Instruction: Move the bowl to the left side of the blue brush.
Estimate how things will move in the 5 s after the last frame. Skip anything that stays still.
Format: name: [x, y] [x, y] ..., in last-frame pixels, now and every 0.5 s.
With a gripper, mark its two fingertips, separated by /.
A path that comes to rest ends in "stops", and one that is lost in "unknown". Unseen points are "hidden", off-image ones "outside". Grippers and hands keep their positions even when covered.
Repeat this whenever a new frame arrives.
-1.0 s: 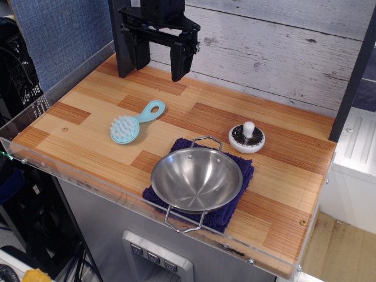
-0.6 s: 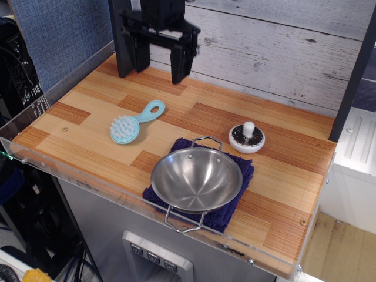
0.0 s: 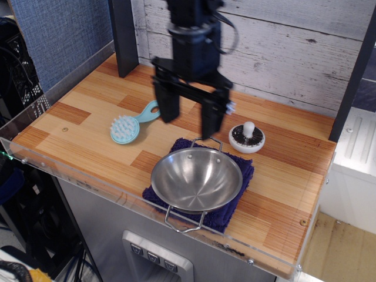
steel bowl with two handles: [196, 182] [196, 182] [196, 182] [197, 181] [190, 175] [174, 147] [126, 68] [77, 78] [66, 100] [72, 103] [85, 100]
light blue brush: [136, 123] [136, 123] [136, 123] [136, 123] [136, 123] [136, 123] [136, 123] [136, 123] [136, 123] [136, 123] [144, 124]
black robot gripper: [169, 122]/[207, 138] [192, 169]/[233, 199] [198, 199]/[235, 230] [205, 206]/[229, 227] [206, 197]/[220, 212] [195, 158]/[205, 169] [147, 72]/[156, 79] [94, 80]/[103, 86] [83, 107]/[92, 113] [89, 111]/[98, 117] [101, 109]/[110, 115]

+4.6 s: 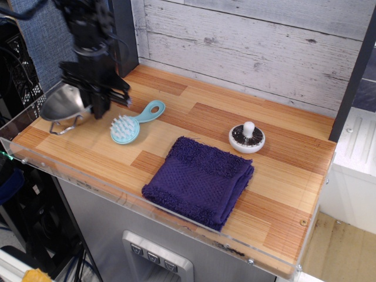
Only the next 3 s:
steel bowl with two handles: [73, 103] [88, 99] [103, 95] [112, 93] [101, 105] [100, 113] [100, 112]
light blue brush: [136, 123] [146, 125] [156, 127] [164, 129] stops
black robot gripper: [90, 112]/[99, 118] [104, 108]/[113, 114] [118, 105]/[127, 110] [126, 104]/[135, 110] [112, 113]/[129, 119] [99, 105]/[129, 113] [84, 83]/[117, 94]

